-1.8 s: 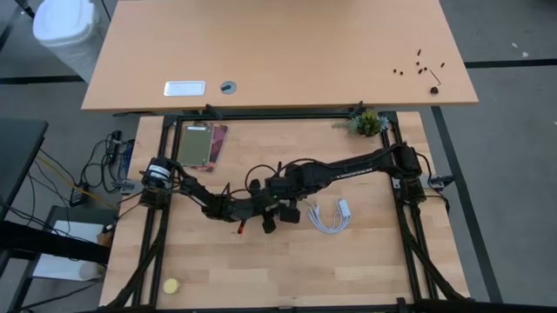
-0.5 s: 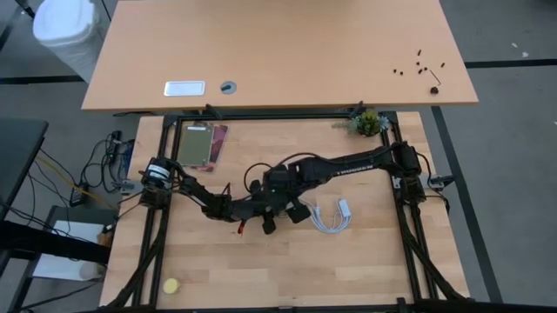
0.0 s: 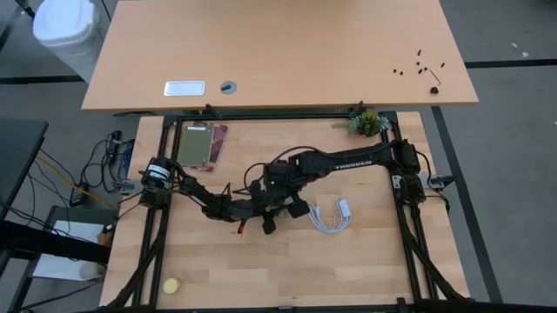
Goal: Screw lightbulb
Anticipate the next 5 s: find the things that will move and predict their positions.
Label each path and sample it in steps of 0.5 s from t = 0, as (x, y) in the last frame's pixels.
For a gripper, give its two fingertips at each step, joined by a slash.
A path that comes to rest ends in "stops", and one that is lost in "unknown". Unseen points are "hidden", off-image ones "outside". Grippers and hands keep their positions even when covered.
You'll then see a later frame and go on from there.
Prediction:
round lamp base with socket: (280, 209) (284, 208) (290, 207) (295, 205) (302, 205) stops
white coiled power cord with switch: (330, 217) (331, 217) (335, 219) (340, 220) (346, 222) stops
robot's left gripper: (282, 197)/(286, 206) (285, 197)/(289, 206) (291, 195)/(295, 204) (298, 194)/(301, 203) (303, 194)/(306, 203) stops
robot's right gripper: (286, 208)/(277, 188) (291, 208)/(282, 188) (297, 207)/(289, 188) (302, 204)/(293, 184) (306, 203)/(299, 183) (304, 205)/(297, 184) (307, 205)/(301, 185) (306, 203)/(301, 189) (303, 204)/(302, 189) (296, 203)/(306, 190) (296, 201)/(308, 191)

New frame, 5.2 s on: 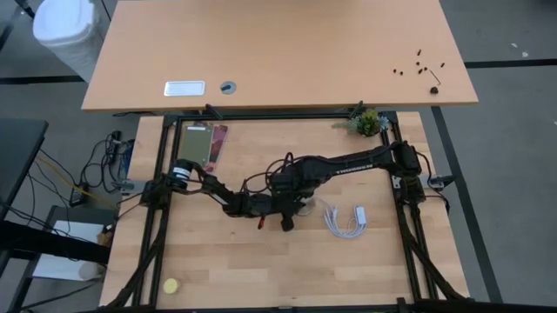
robot's right gripper: (295, 202)/(307, 188) (298, 209)/(302, 188) (307, 208)/(297, 188) (311, 205)/(294, 192) (309, 206)/(291, 193) (308, 204)/(295, 194) (308, 204)/(297, 194) (304, 208)/(300, 193) (298, 206)/(305, 193) (297, 204)/(308, 192) (298, 207)/(305, 188)

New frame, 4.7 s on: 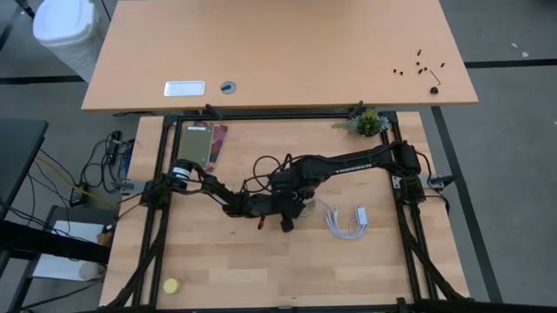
robot's right gripper: (296, 207)/(307, 191) (302, 208)/(304, 188) (309, 207)/(298, 189) (312, 205)/(294, 192) (311, 204)/(293, 193) (308, 203)/(296, 194) (304, 206)/(298, 194) (301, 210)/(303, 195) (296, 208)/(305, 196) (300, 209)/(305, 193) (309, 209)/(301, 191)

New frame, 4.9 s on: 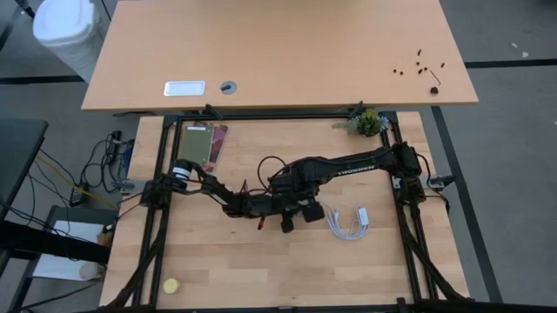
robot's right gripper: (308, 209)/(302, 192) (312, 209)/(294, 196) (311, 204)/(294, 193) (310, 205)/(294, 194) (308, 204)/(297, 195) (303, 207)/(301, 193) (295, 205)/(306, 196) (296, 208)/(305, 192) (305, 209)/(300, 188) (310, 208)/(296, 192) (311, 206)/(296, 190)

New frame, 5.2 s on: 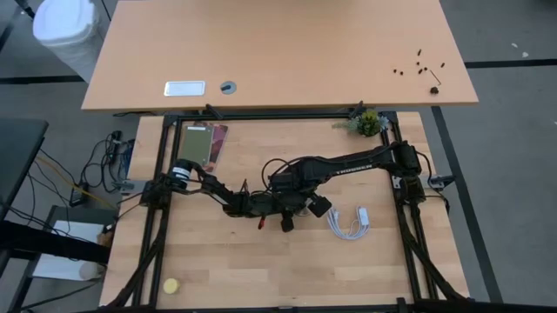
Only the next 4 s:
robot's right gripper: (310, 205)/(296, 191) (306, 204)/(299, 192) (298, 205)/(304, 192) (295, 204)/(306, 192) (295, 206)/(305, 193) (302, 208)/(300, 190) (307, 206)/(296, 192) (311, 203)/(298, 192) (309, 202)/(299, 192)

